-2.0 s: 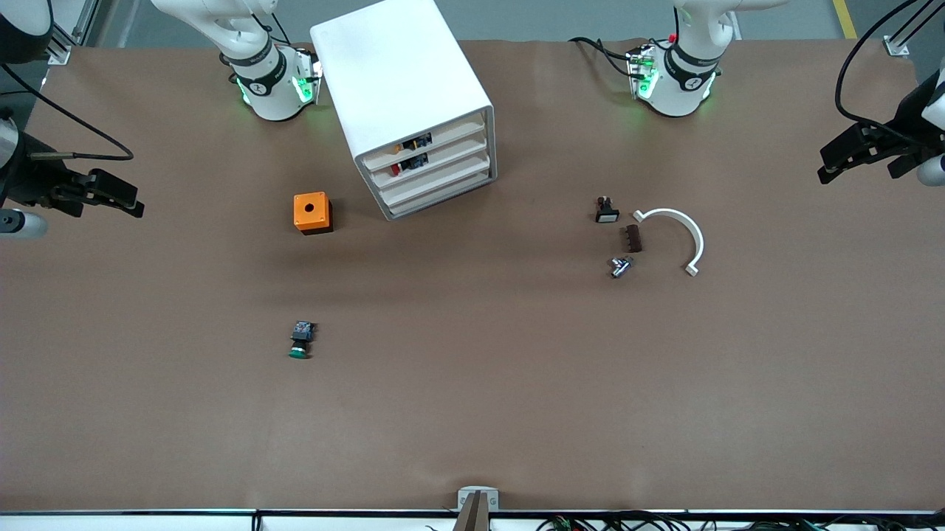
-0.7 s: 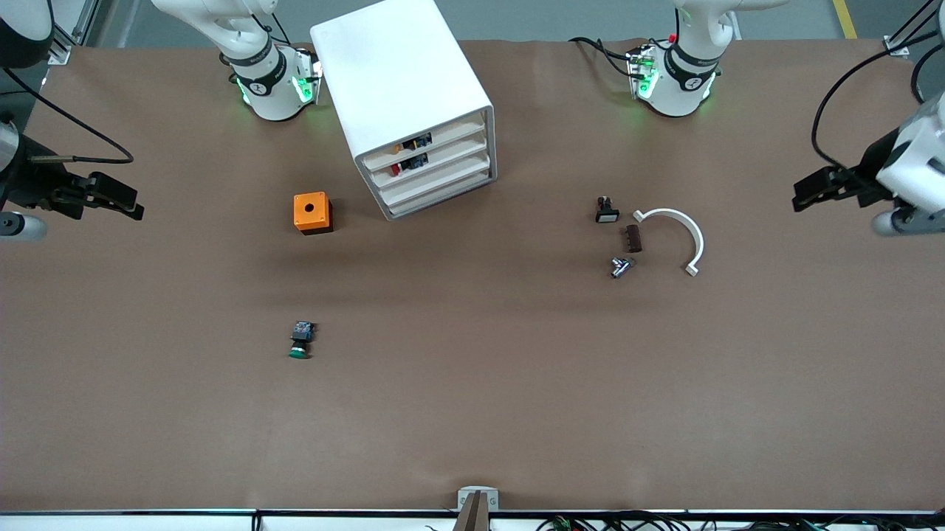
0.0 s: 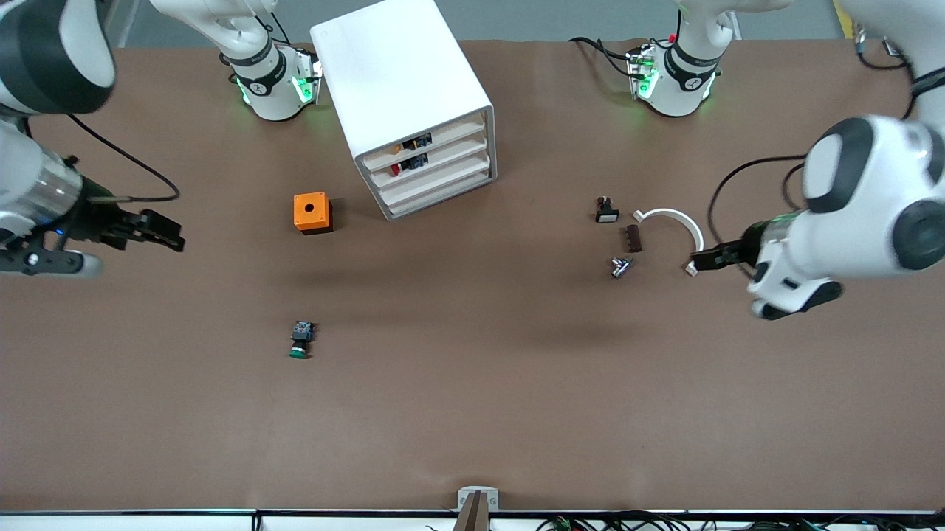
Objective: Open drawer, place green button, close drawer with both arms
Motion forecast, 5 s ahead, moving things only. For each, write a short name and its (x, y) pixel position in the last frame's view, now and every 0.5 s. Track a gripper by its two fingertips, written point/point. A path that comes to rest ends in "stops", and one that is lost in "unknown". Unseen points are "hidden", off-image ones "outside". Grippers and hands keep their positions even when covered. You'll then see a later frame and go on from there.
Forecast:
green push button: (301, 341) (301, 341) (301, 341) (301, 341) (301, 341) (301, 341) (301, 341) (301, 341) (296, 343) (288, 344) (280, 335)
white drawer: (424, 150) (424, 150) (424, 150) (424, 150) (424, 150) (424, 150) (424, 150) (424, 151) (427, 157) (442, 191) (446, 198)
robot's left gripper: (696, 258)/(741, 242) (624, 273)/(660, 244) (570, 268)/(592, 232) (533, 247)/(538, 208) (500, 226)/(490, 195) (478, 211)/(469, 193) (466, 195)/(457, 177) (454, 177)/(448, 163) (452, 178)/(451, 175) (474, 217)/(474, 213) (484, 249)/(481, 222)
robot's right gripper: (128, 245)/(181, 246) (169, 272)/(218, 275) (200, 295)/(245, 299) (215, 304)/(259, 308) (246, 314)/(286, 321) (272, 324)/(309, 332) (285, 328)/(321, 335) (293, 331)/(318, 336) (292, 334)/(307, 337) (283, 332)/(299, 336) (276, 323)/(292, 328)

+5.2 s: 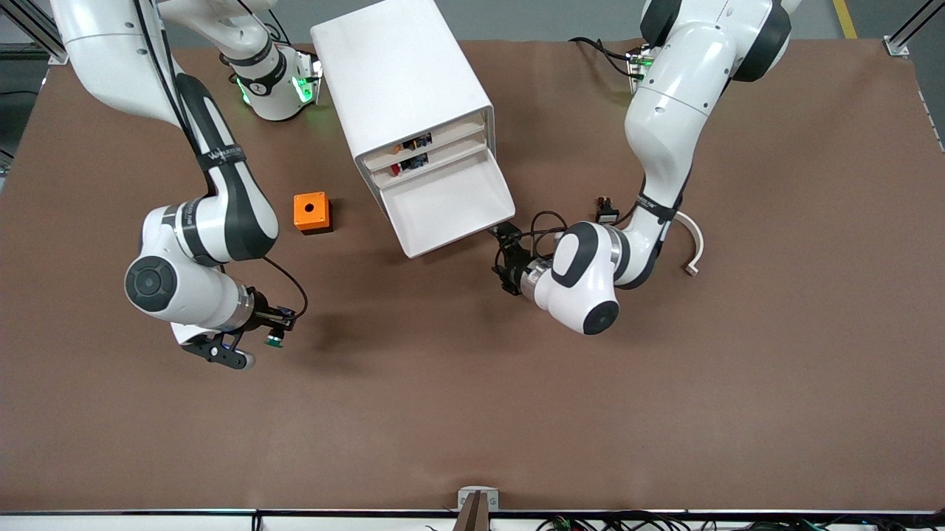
green push button: (278, 332) (300, 314) (351, 285) (390, 257) (419, 232) (427, 231) (435, 230) (440, 229) (442, 229) (437, 223) (431, 211)
white drawer: (446, 199) (446, 199) (446, 199) (446, 199) (446, 199) (446, 199) (446, 199) (446, 199) (446, 199) (443, 194) (437, 181)
robot's left gripper: (494, 264)/(490, 230) (522, 285)/(526, 245) (542, 292)/(559, 251) (563, 283)/(591, 244) (556, 275)/(586, 240) (551, 274)/(581, 241) (541, 272)/(570, 239) (519, 269)/(547, 239) (483, 265)/(513, 239) (458, 252)/(488, 229) (435, 229)/(466, 209)
robot's right gripper: (274, 318)/(291, 323) (297, 299)/(313, 308) (354, 270)/(366, 283) (396, 241)/(407, 256) (425, 215)/(435, 231) (441, 213)/(448, 228) (443, 210)/(452, 234) (418, 220)/(435, 256) (335, 251)/(361, 287) (238, 252)/(273, 283) (167, 255)/(206, 279)

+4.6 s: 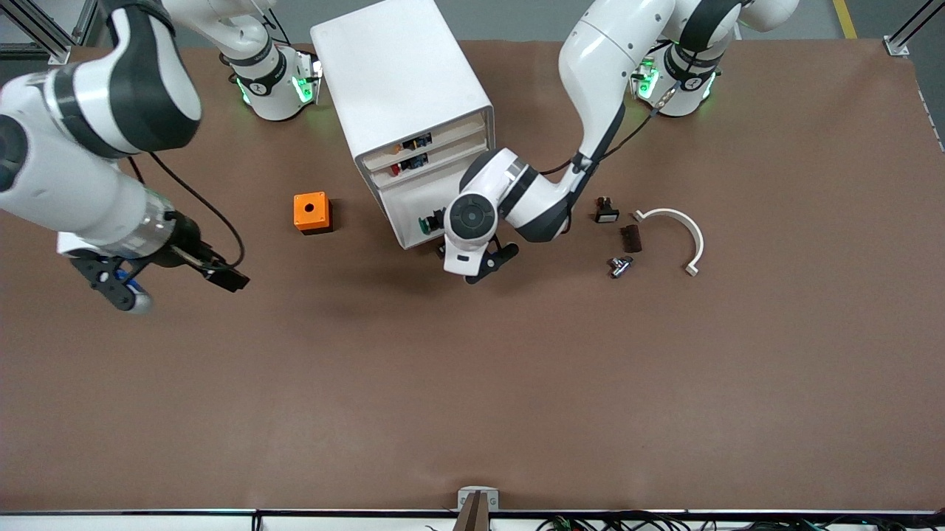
green push button: (436, 221) (430, 207) (424, 192) (419, 180) stops
white drawer: (442, 192) (435, 177) (429, 163) (424, 150) stops
robot's left gripper: (449, 247)/(480, 225) (430, 222)/(462, 203) (420, 206)/(451, 187) (441, 247)/(471, 223) (496, 294)/(529, 265) (592, 301)/(626, 266) (713, 279)/(751, 243) (768, 248)/(815, 218) (807, 232)/(857, 208) (859, 213)/(917, 197) (861, 193)/(921, 180)
robot's right gripper: (209, 252)/(245, 282) (147, 253)/(188, 275) (91, 235)/(141, 247) (72, 208)/(126, 220) (64, 190)/(120, 201) stops

